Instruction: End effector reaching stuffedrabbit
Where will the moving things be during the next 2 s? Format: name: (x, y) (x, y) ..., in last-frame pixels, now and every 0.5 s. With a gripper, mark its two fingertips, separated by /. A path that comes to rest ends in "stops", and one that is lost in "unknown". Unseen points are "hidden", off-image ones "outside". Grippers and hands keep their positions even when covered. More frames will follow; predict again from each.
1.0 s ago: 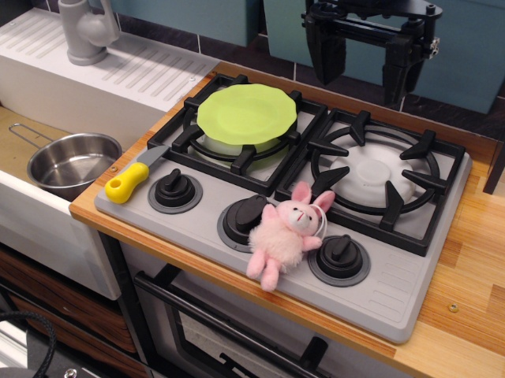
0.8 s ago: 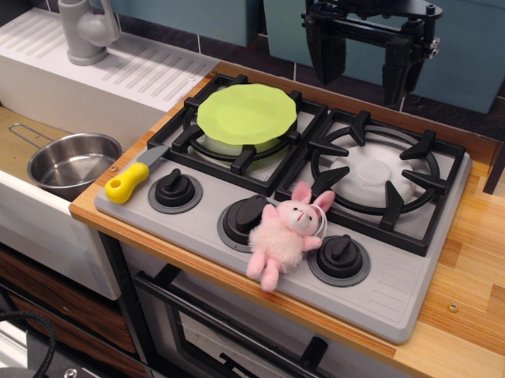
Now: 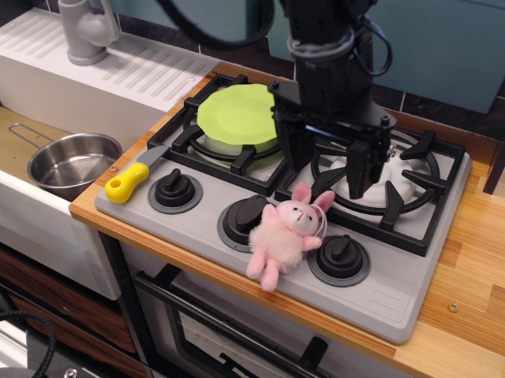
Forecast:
black robot gripper: (299, 170)/(357, 198) (289, 206)/(342, 237) (280, 224)/(330, 258) (281, 224)/(318, 251) (279, 223)/(321, 254)

